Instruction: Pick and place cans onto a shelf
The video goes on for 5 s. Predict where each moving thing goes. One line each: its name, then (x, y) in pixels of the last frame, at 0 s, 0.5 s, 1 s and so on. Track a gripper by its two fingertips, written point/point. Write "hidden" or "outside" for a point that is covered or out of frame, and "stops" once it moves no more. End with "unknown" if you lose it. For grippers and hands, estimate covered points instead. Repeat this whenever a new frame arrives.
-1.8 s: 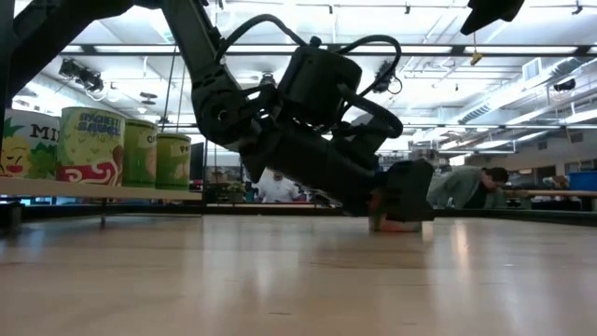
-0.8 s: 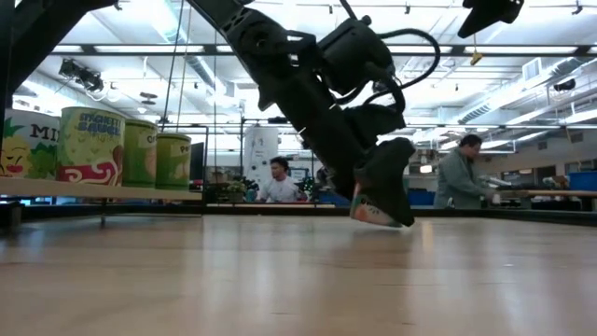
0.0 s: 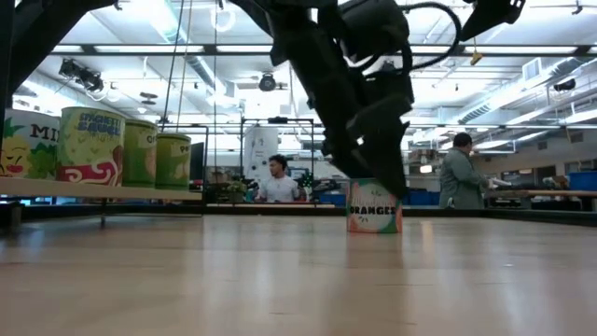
mandarin oranges can: (374, 206) (372, 205) (290, 134) (211, 57) (45, 46) (30, 71) (17, 127) (13, 133) (10, 139) stops
robot's left gripper: (378, 196)/(405, 197) (376, 205)/(393, 206) (298, 146)/(322, 146) (222, 63)/(268, 55) (28, 57)/(87, 61) (5, 84)/(63, 86) (1, 137)/(57, 140) outside/(48, 144) outside/(50, 132) (80, 76)/(126, 62) outside
robot's right gripper: (466, 4)/(463, 40) (466, 3)/(463, 39) (469, 1)/(466, 39) outside/(478, 36) outside/(485, 35) outside/(485, 36) outside/(487, 36) outside/(488, 36) outside/(488, 36) outside/(454, 4) outside

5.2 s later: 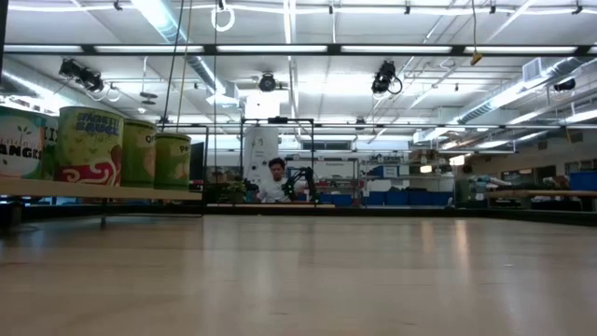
robot's left gripper: outside outside outside outside outside (145, 55)/(143, 52) (145, 86)/(142, 83) stops
robot's right gripper: outside outside outside outside (470, 16)/(468, 20) (475, 34)/(472, 38) (468, 55)/(466, 58) stops

